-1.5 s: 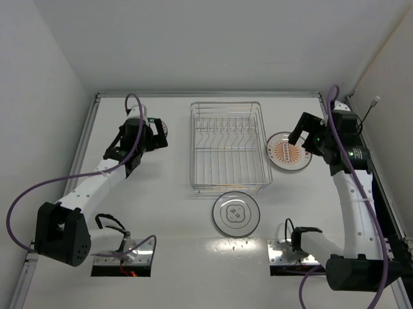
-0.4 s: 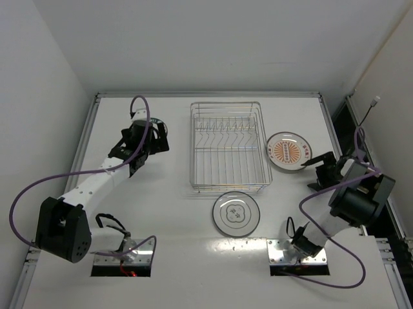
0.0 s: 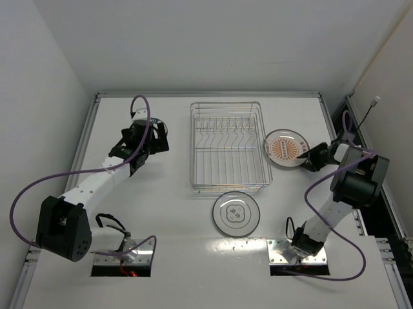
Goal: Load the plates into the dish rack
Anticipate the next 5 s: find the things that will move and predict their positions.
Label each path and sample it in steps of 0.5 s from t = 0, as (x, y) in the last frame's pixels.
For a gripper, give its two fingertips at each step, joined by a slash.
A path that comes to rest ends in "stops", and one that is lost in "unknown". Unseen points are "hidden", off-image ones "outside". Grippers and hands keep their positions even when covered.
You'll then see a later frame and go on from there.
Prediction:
orange sunburst plate: (286, 148) (286, 127) (286, 105) (259, 119) (264, 115) (259, 121) (254, 125) (253, 126) (256, 126) stops
green-rimmed plate: (150, 133) (150, 133) (150, 133) (150, 133) (150, 133) (150, 133) (150, 133) (150, 133) (149, 133) (145, 133) (137, 136)
robot's left gripper: (142, 145)/(164, 142) (142, 145)/(164, 141) (143, 145)/(165, 142) (143, 145)/(165, 142) (143, 145)/(165, 142) (143, 145)/(165, 142) (142, 148)/(164, 145) (134, 144)/(156, 140) (161, 125)/(180, 128) (154, 131)/(170, 133) (155, 135)/(155, 135)
robot's right gripper: (299, 159)/(301, 163) (313, 149)/(313, 149) (305, 106)/(305, 106) (276, 112)/(276, 112) (279, 104)/(279, 104) (273, 109)/(273, 109) (257, 117)/(264, 117) (238, 128)/(262, 126) (242, 189)/(262, 185) (240, 191)/(260, 188) (240, 191)/(259, 188)

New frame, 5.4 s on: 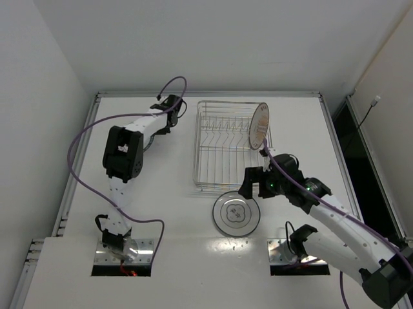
green-rimmed plate: (136, 137) (159, 124) (212, 84) (243, 98) (249, 119) (248, 125) (252, 128) (254, 128) (254, 128) (251, 128) (249, 128)
robot's left gripper: (155, 133)/(155, 133) (168, 113)/(168, 113) (207, 68)/(207, 68) (245, 92)/(245, 92) (253, 109)/(253, 109) (246, 122)/(252, 121) (242, 112)/(260, 111) (194, 111)/(215, 115) (161, 137)/(183, 140) (150, 139)/(174, 141) (142, 139)/(166, 139)
robot's right gripper: (240, 192)/(259, 189) (242, 192)/(261, 189) (260, 188)/(279, 189) (264, 189)/(283, 193) (265, 190)/(283, 193) (265, 190)/(284, 193) (258, 196)/(276, 206) (252, 210)/(261, 225) (248, 218)/(257, 227) (246, 216)/(246, 216) (250, 216)/(250, 216)

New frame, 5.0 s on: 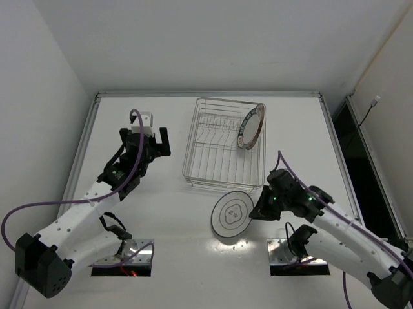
white plate with black line pattern: (232, 214) (250, 128) (244, 108) (240, 114) (239, 116) (249, 107) (250, 117) (250, 122) (250, 120) (250, 119) (246, 122)
robot's right gripper: (250, 216)/(250, 216) (269, 131)/(269, 131) (256, 102)/(256, 102) (252, 108)/(252, 108) (249, 115)/(249, 115) (260, 98)/(260, 98) (259, 109)/(259, 109) (259, 109)/(259, 109) (258, 108)/(258, 108) (260, 107)/(260, 107) (255, 116)/(255, 116)

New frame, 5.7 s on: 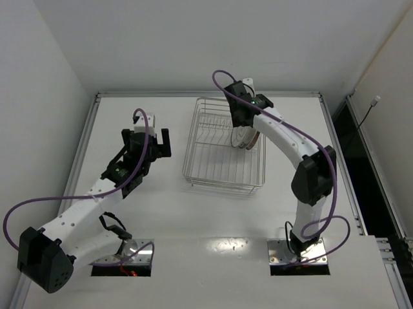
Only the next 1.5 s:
robot's right gripper: (245, 121)/(259, 119) (258, 155)/(275, 154) (256, 180)/(258, 181) (258, 177)/(260, 177)

